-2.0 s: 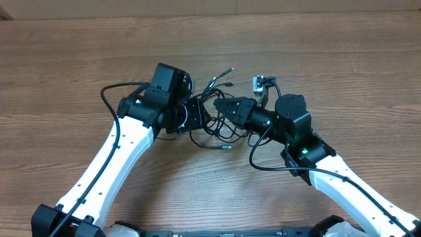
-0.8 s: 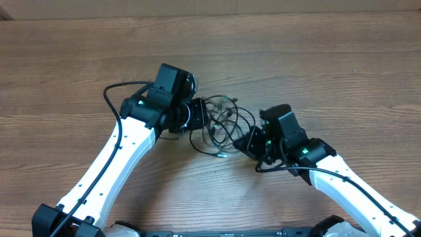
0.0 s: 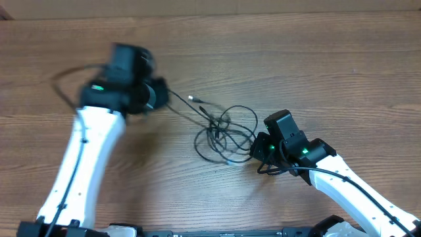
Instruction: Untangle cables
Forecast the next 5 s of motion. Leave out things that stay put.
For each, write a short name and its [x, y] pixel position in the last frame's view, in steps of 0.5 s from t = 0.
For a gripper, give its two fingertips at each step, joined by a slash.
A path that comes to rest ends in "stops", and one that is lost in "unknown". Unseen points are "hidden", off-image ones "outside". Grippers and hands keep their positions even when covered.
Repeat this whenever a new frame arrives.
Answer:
black cable with silver plug: [228, 137] [222, 130] [221, 129] [221, 126] [222, 127] [224, 130] [225, 132] stops
plain black USB cable: [214, 132] [209, 132] [215, 125] [218, 122] [218, 122] [216, 125] [215, 127] stops
robot's left gripper: [158, 91]/[159, 91] [146, 95]/[155, 91] [173, 119]/[187, 116] [180, 121]/[196, 117] [195, 119]/[210, 116] [206, 117]/[208, 117] [200, 119]/[200, 119] [196, 122]/[203, 120] [194, 124]/[201, 123] [190, 121]/[203, 119] [189, 120]/[203, 118]
robot's right gripper: [254, 149]/[254, 149] [235, 130]/[235, 130] [217, 104]/[217, 104] [218, 87]/[218, 87] [215, 89]/[215, 89] [213, 100]/[213, 100] [240, 132]/[240, 132] [279, 98]/[284, 105] [264, 128]/[273, 132] [241, 133]/[251, 135] [239, 125]/[248, 127]

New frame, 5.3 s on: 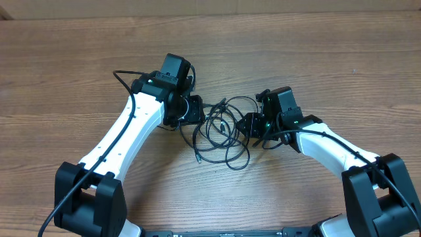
black cable with silver plug: [226, 133] [226, 133] [226, 133] [224, 133] [223, 130] [221, 118] [220, 115] [220, 115] [212, 113] [191, 122] [196, 117]
plain black USB cable: [216, 130] [216, 130] [216, 130] [214, 129] [213, 126] [214, 114] [213, 113] [210, 113] [205, 109] [185, 107] [188, 105]
black cable with white tag: [220, 124] [220, 124] [220, 124] [219, 123] [218, 120] [218, 109] [218, 108] [218, 108] [213, 104] [193, 103] [196, 99]
robot's left gripper: [189, 120]/[203, 118] [189, 120]/[203, 118] [189, 120]/[203, 118] [189, 121]/[203, 118] [189, 122]/[203, 120] [190, 122]/[201, 120] [182, 115]/[193, 113] [196, 109]/[210, 106] [206, 104]/[206, 104] [176, 103]/[177, 103] [182, 99]/[182, 99]
robot's right gripper: [238, 126]/[247, 127] [237, 127]/[246, 129] [233, 131]/[240, 133] [235, 136]/[235, 136] [223, 119]/[223, 119] [215, 89]/[215, 89] [217, 97]/[217, 97] [212, 77]/[212, 77] [207, 74]/[207, 74] [218, 73]/[219, 74] [229, 109]/[234, 112]

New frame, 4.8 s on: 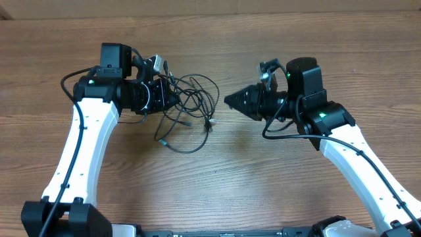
black cable with silver plug: [192, 118] [203, 116] [212, 116] [214, 118] [216, 121] [217, 124] [216, 132] [217, 132] [221, 126] [222, 110] [222, 109]
plain black USB cable: [185, 104] [191, 105] [199, 105] [194, 108] [189, 112] [186, 115] [187, 117] [191, 118] [195, 115] [207, 111] [206, 113]
black cable with white tag: [193, 99] [199, 99] [207, 99] [203, 102] [200, 106] [197, 108] [201, 107] [202, 107] [206, 103] [212, 94] [213, 94]
robot's left gripper: [179, 99]/[179, 99] [191, 99]/[191, 98] [203, 98]/[204, 98] [196, 107]/[196, 107] [188, 113]/[188, 113] [180, 111]/[180, 111] [193, 107]/[193, 107] [199, 106]/[199, 106] [208, 93]/[208, 93] [212, 91]/[212, 91] [218, 83]/[218, 83]
robot's right gripper: [227, 102]/[230, 104] [224, 113]/[231, 118] [222, 119]/[226, 122] [234, 132]/[234, 132] [275, 133]/[275, 133] [275, 106]/[285, 113] [235, 118]/[243, 122] [219, 124]/[228, 127] [223, 120]/[235, 122] [224, 87]/[237, 85] [220, 87]/[226, 85]

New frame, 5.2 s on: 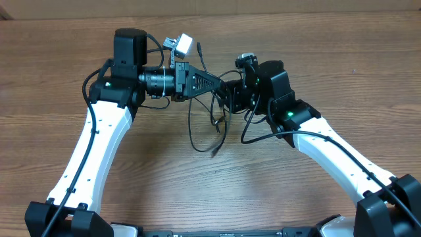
black cable with silver plug: [222, 109] [224, 111] [224, 111] [221, 113] [225, 126] [228, 139] [230, 146] [229, 145] [232, 143] [256, 123] [276, 116]
plain black USB cable: [206, 113] [203, 109] [187, 104] [172, 110] [182, 119] [191, 129] [197, 135] [197, 137] [198, 135] [178, 120] [147, 102]
black cable with white tag: [214, 94] [211, 96] [194, 100] [178, 105] [188, 108] [198, 111] [204, 116] [204, 120] [204, 119] [182, 107] [148, 89]
robot's left gripper: [219, 84]/[219, 84] [212, 81]/[212, 81] [167, 98]/[167, 97] [131, 104]/[131, 104] [177, 99]/[178, 99] [204, 107]/[204, 107] [203, 106]/[203, 106] [200, 112]/[201, 112] [188, 113]/[189, 113] [135, 104]/[135, 104] [63, 61]/[63, 61]
robot's right gripper: [216, 87]/[221, 86] [227, 105]/[227, 105] [279, 126]/[279, 126] [310, 126]/[310, 126] [242, 110]/[250, 111] [211, 129]/[221, 126] [207, 120]/[216, 116] [202, 101]/[208, 98] [229, 116]/[229, 116] [313, 118]/[313, 118] [355, 122]/[355, 122]

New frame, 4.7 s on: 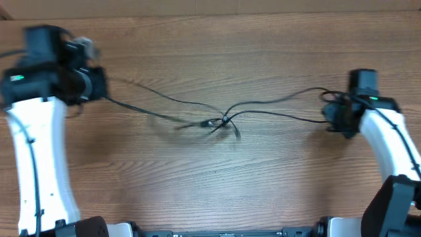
black cable with silver plug: [270, 111] [280, 120] [296, 135] [282, 143] [241, 145] [228, 153] [223, 157] [217, 160] [214, 162] stops
plain black USB cable: [164, 112] [135, 95] [131, 112] [141, 123] [161, 130] [163, 141] [163, 140] stops
black cable with white tag: [168, 100] [135, 82] [121, 100] [132, 101] [162, 98] [169, 122] stops
robot's left gripper: [98, 83]/[98, 83] [68, 58]/[69, 58] [20, 58]/[20, 58] [92, 38]/[92, 38] [154, 43]/[154, 43] [146, 49]/[165, 52] [157, 64]/[176, 66] [195, 85]/[215, 94] [214, 98]/[229, 95] [227, 101]/[233, 96] [210, 89]/[215, 82]
robot's right gripper: [335, 120]/[335, 120] [358, 121]/[358, 121] [383, 139]/[383, 139] [352, 113]/[352, 113] [283, 106]/[283, 106] [267, 109]/[267, 109] [243, 99]/[243, 99] [233, 107]/[233, 107] [225, 111]/[225, 111] stops

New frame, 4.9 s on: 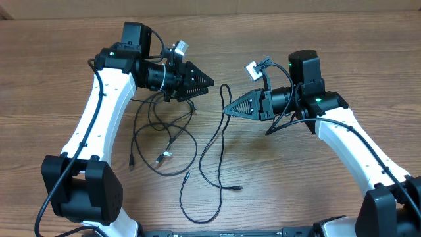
black cable with silver plug: [212, 161] [212, 161] [212, 161] [211, 158] [202, 146] [156, 102] [107, 69] [87, 78] [67, 87] [87, 72] [100, 72]
robot's left gripper: [209, 89]/[214, 82] [228, 90]/[232, 84] [239, 96]/[245, 90] [241, 92]/[241, 92] [219, 95]/[219, 95] outside outside outside outside outside outside
robot's right gripper: [225, 111]/[225, 111] [225, 110]/[225, 110] [224, 111]/[224, 111] [224, 111]/[224, 111] [240, 114]/[248, 116] [271, 123]/[283, 124] [272, 122]/[284, 124] [273, 122]/[285, 124] [253, 117]/[265, 117] [205, 135]/[214, 124] [179, 142]/[187, 126]

